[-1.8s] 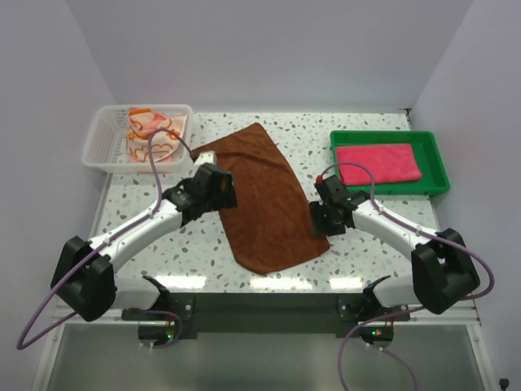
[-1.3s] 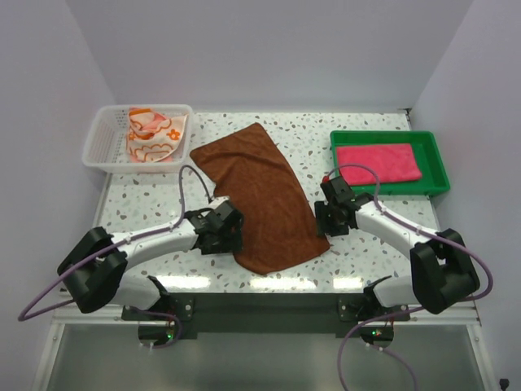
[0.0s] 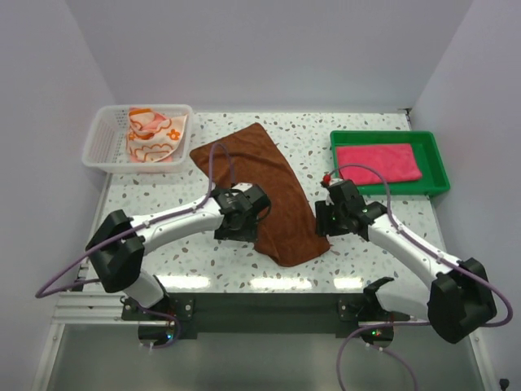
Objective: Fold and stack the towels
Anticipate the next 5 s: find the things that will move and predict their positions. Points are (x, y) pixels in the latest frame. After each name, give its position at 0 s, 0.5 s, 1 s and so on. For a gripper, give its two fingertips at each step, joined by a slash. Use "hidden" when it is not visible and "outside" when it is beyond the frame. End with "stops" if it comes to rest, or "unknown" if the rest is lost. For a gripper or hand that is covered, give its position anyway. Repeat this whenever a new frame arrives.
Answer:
brown towel: (262, 194) (262, 194) (262, 194) (260, 196) (257, 201) (256, 202) (256, 202) (258, 206) (262, 213) (262, 213) (264, 217)
robot's left gripper: (226, 238)/(248, 240) (177, 206)/(202, 198) (152, 215)/(179, 206) (150, 213)/(177, 204) (150, 213)/(176, 204) (165, 212)/(192, 205) (201, 220)/(226, 217) (201, 218)/(226, 215) (212, 200)/(232, 199) (226, 186)/(239, 186) (228, 192)/(241, 193)
robot's right gripper: (315, 232)/(327, 230) (260, 245)/(266, 235) (254, 253)/(257, 245) (258, 251)/(258, 250) (235, 269)/(236, 267) (242, 278)/(246, 265) (303, 250)/(308, 247) (311, 262)/(318, 260) (300, 223)/(305, 221) (285, 188)/(288, 187) (290, 201)/(293, 200)

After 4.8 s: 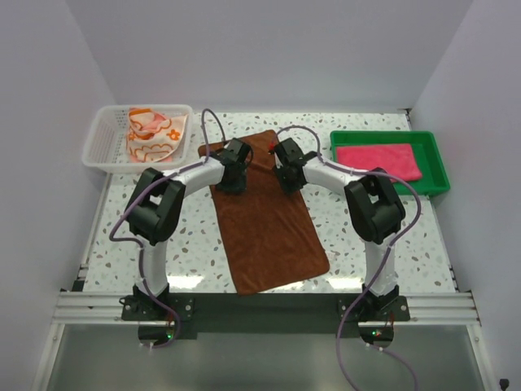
brown towel: (262, 213) (266, 223) (271, 235) (273, 239) (273, 239) (273, 239) (273, 239) (272, 236) (268, 215) (261, 174) (259, 184)
robot's left gripper: (226, 190)/(240, 190) (236, 210)/(249, 212) (222, 191)/(247, 196) (213, 171)/(230, 178) (213, 168)/(229, 175) (214, 170)/(229, 177) (218, 172)/(228, 177) (223, 175)/(223, 175) (224, 116)/(224, 116) (226, 107)/(226, 107) (214, 123)/(214, 123)
robot's right gripper: (286, 193)/(289, 192) (304, 228)/(308, 227) (300, 196)/(312, 190) (304, 172)/(311, 167) (296, 171)/(301, 166) (296, 171)/(298, 169) (296, 171)/(296, 170) (296, 170)/(296, 170) (304, 134)/(304, 134) (312, 108)/(312, 107) (305, 138)/(305, 138)

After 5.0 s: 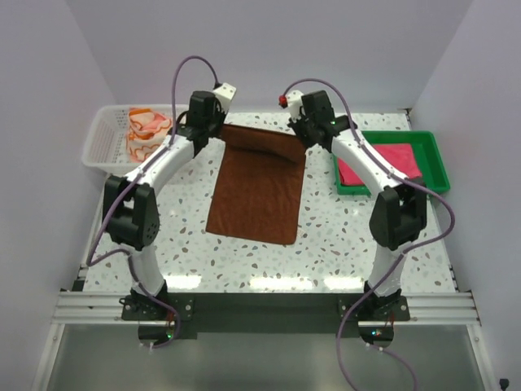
brown towel: (259, 184) (256, 195) (257, 190) (256, 197) (256, 199) (256, 201) (256, 201) (256, 201) (255, 202) stops
robot's left gripper: (214, 123)/(214, 123) (212, 158)/(212, 158) (210, 137)/(210, 137) (208, 152)/(208, 152) (208, 165)/(208, 165) (212, 184)/(212, 184) (208, 192)/(208, 192) (208, 203)/(209, 203) (205, 191)/(206, 192) (205, 205)/(206, 205) (205, 207)/(206, 208)
robot's right gripper: (305, 138)/(305, 138) (305, 169)/(305, 169) (307, 149)/(307, 149) (304, 163)/(304, 162) (302, 181)/(302, 181) (306, 191)/(306, 190) (302, 206)/(302, 206) (301, 216)/(301, 216) (300, 211)/(300, 211) (298, 226)/(298, 226) (297, 228)/(297, 228)

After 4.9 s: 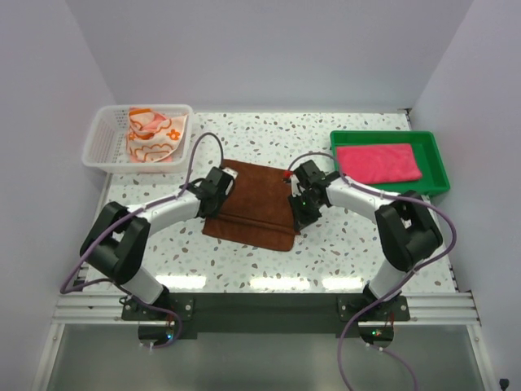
robot's left gripper: (205, 209)/(206, 210) (200, 190)/(201, 191) (197, 206)/(199, 207) (190, 209)/(196, 211) (183, 205)/(204, 205) (180, 215)/(209, 211) (151, 210)/(180, 202) (148, 210)/(177, 200) (144, 208)/(173, 198) (149, 210)/(178, 201) (186, 229)/(209, 225)
robot's right gripper: (297, 229)/(297, 229) (295, 218)/(295, 218) (298, 238)/(298, 238) (300, 245)/(302, 244) (289, 270)/(296, 264) (264, 242)/(278, 229) (230, 226)/(248, 216) (223, 228)/(239, 218) (210, 247)/(222, 235) (227, 250)/(239, 236) (286, 237)/(295, 234)

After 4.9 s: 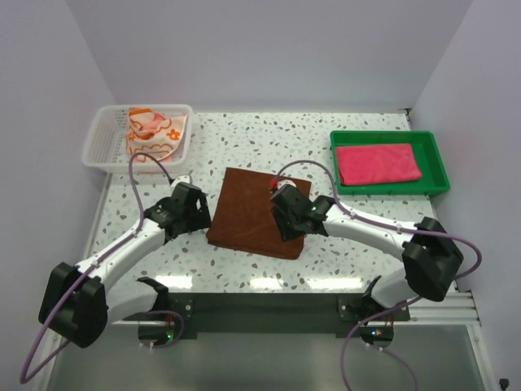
robot's left gripper: (183, 226)/(206, 221) (191, 238)/(209, 235) (200, 238)/(209, 236) (205, 237)/(207, 237) (205, 236)/(205, 236) (202, 237)/(202, 237) (196, 245)/(206, 243) (190, 218)/(213, 214) (210, 223)/(225, 223) (216, 243)/(228, 242) (211, 232)/(236, 234)
robot's right gripper: (282, 235)/(291, 232) (295, 246)/(304, 246) (297, 248)/(302, 248) (296, 251)/(302, 251) (300, 250)/(300, 250) (302, 251)/(302, 251) (300, 259)/(309, 258) (307, 214)/(314, 213) (303, 203)/(304, 203) (300, 201)/(302, 200) (302, 185)/(309, 182)

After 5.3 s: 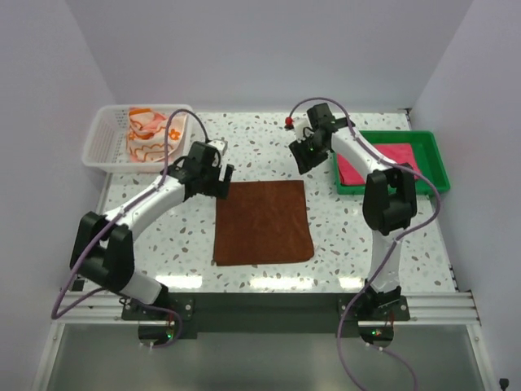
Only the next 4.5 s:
robot's left gripper: (202, 186)/(226, 192) (213, 167)/(228, 179) (219, 177)/(229, 186) (222, 182)/(226, 187) (223, 185)/(223, 185) (219, 175)/(219, 175) (218, 196)/(218, 196) (217, 216)/(217, 216) stops
robot's right gripper: (300, 173)/(308, 168) (297, 181)/(304, 175) (299, 182)/(301, 181) (299, 183)/(299, 183) (300, 181)/(300, 181) (304, 170)/(304, 170) (311, 195)/(311, 195) (311, 215)/(311, 215) (309, 218)/(309, 218) (312, 220)/(312, 220)

